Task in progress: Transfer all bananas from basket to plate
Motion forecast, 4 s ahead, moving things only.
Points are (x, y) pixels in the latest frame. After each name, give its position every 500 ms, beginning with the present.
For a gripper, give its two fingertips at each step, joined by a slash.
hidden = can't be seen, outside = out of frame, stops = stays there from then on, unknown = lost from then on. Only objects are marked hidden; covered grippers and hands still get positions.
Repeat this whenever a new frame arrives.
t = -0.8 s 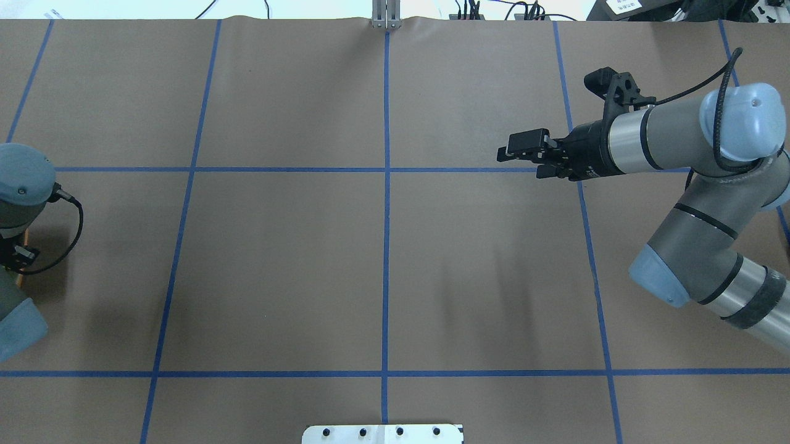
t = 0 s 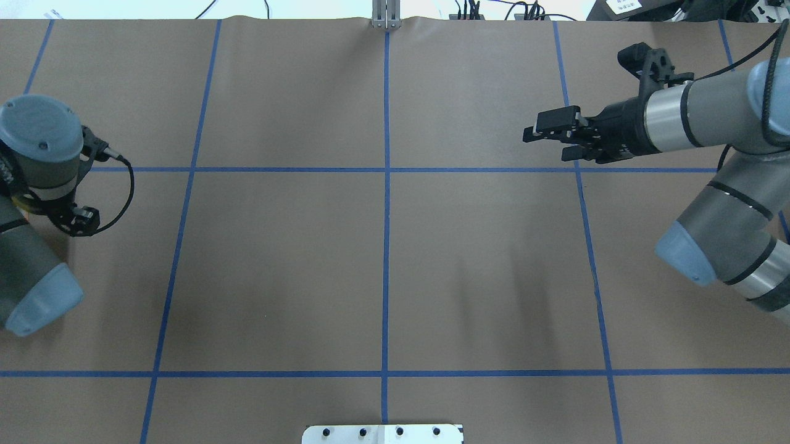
robot's left gripper: (10, 209)/(67, 233) (36, 149)/(95, 171) (8, 113)/(65, 132) outside/(1, 95) outside outside outside stops
robot's right gripper: (524, 139)/(559, 156) (614, 122)/(649, 135) (698, 112)/(737, 118) (785, 102)/outside outside outside outside outside outside

